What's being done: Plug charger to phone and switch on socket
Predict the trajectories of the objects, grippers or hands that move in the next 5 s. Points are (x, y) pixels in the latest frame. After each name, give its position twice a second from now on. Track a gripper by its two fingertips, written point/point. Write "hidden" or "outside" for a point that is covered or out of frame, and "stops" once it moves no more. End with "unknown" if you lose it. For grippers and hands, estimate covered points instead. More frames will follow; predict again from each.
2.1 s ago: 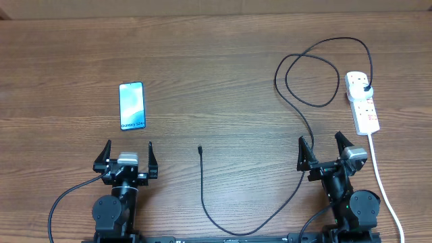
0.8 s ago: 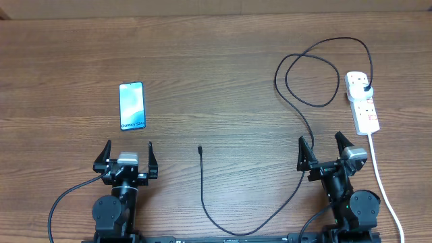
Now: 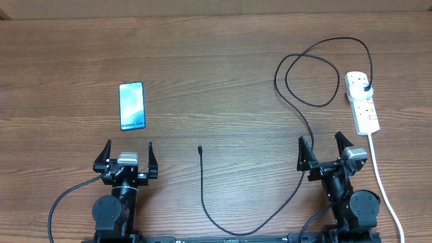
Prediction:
robot's left gripper: (112, 142)/(149, 143) (112, 142)/(149, 143) (112, 142)/(149, 143) (112, 142)/(149, 143) (112, 142)/(149, 143) (113, 141)/(150, 143) (121, 141)/(157, 146) (117, 138)/(156, 145) (114, 118)/(154, 127) (112, 102)/(152, 111) (115, 96)/(155, 105)

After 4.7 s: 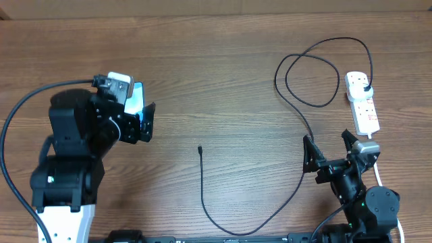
robot's left gripper: (113, 98)/(153, 107) (116, 97)/(155, 107) (117, 100)/(155, 106) (109, 93)/(147, 91) (107, 98)/(140, 93) (118, 109)/(148, 104) (119, 107)/(148, 103) (117, 108)/(145, 103) (113, 109)/(141, 103) (119, 107)/(147, 101) (120, 107)/(148, 101)
robot's right gripper: (307, 137)/(342, 132) (303, 131)/(338, 125) (298, 121)/(332, 118) (296, 106)/(330, 107) (290, 106)/(322, 108) stops

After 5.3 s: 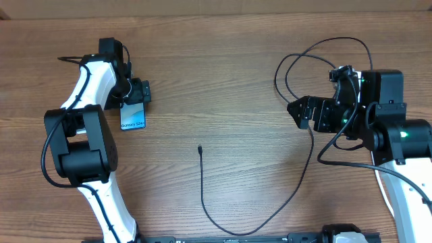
blue-screen smartphone: (132, 106) (132, 106) (133, 106) (134, 110) (138, 113) (142, 114) (146, 115) (148, 115) (149, 114) (149, 112) (150, 110)
robot's left gripper: (120, 107)/(147, 101) (120, 110)/(147, 105) (121, 110)/(146, 105) (124, 114)/(146, 108) (127, 121)/(148, 113) (134, 120)/(155, 113) (137, 120)/(158, 113) (139, 121)/(159, 112) (139, 120)/(159, 112) (139, 114)/(160, 106) (139, 115)/(161, 109)

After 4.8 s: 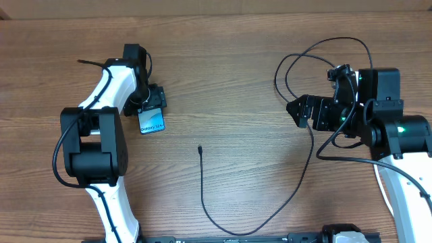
blue-screen smartphone: (150, 109) (150, 113) (151, 112) (149, 111) (148, 111) (149, 111) (153, 115) (156, 119) stops
robot's left gripper: (138, 114)/(161, 108) (139, 118)/(162, 113) (135, 115)/(163, 109) (136, 115)/(160, 110) (137, 115)/(159, 109) (138, 116)/(159, 109) (143, 120)/(163, 112) (146, 123)/(167, 114) (146, 122)/(167, 114) (146, 122)/(167, 116) (145, 123)/(170, 115)

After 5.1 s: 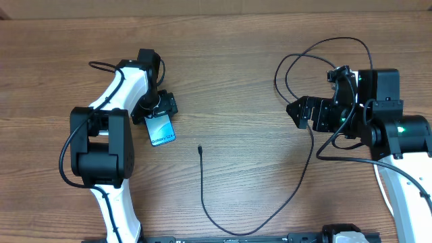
blue-screen smartphone: (158, 120) (158, 120) (158, 122) (161, 125) (164, 116) (173, 111) (186, 107) (198, 103) (210, 99) (213, 93) (213, 92)
robot's left gripper: (146, 123)/(171, 115) (147, 124)/(168, 117) (148, 128)/(169, 121) (150, 127)/(171, 119) (150, 115)/(171, 107) (167, 114)/(186, 103) (181, 114)/(197, 98) (194, 111)/(207, 91) (206, 105)/(214, 82) (211, 101)/(216, 76) (211, 100)/(216, 75)

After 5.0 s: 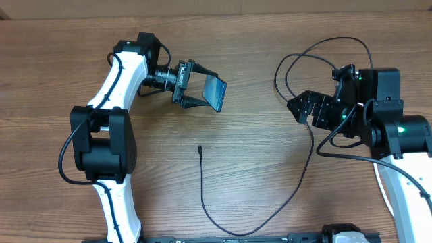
blue-screen smartphone: (213, 92) (213, 92) (205, 97) (200, 99) (196, 99) (196, 99) (195, 99) (195, 99) (195, 99) (203, 99) (215, 97)
robot's left gripper: (211, 100)/(216, 75) (211, 100)/(216, 75) (203, 107)/(211, 83) (196, 109)/(205, 87) (196, 110)/(204, 87) (196, 109)/(204, 87) (196, 109)/(204, 87) (196, 109)/(204, 87) (196, 109)/(204, 87) (195, 113)/(206, 83) (193, 107)/(208, 80)
robot's right gripper: (290, 105)/(320, 112) (286, 106)/(316, 113) (273, 94)/(298, 101) (236, 94)/(259, 105) (214, 94)/(231, 103) (202, 103)/(213, 108) (203, 102)/(210, 105) (206, 102)/(209, 104) (208, 103)/(208, 103) (210, 102)/(210, 102) (224, 99)/(224, 99)

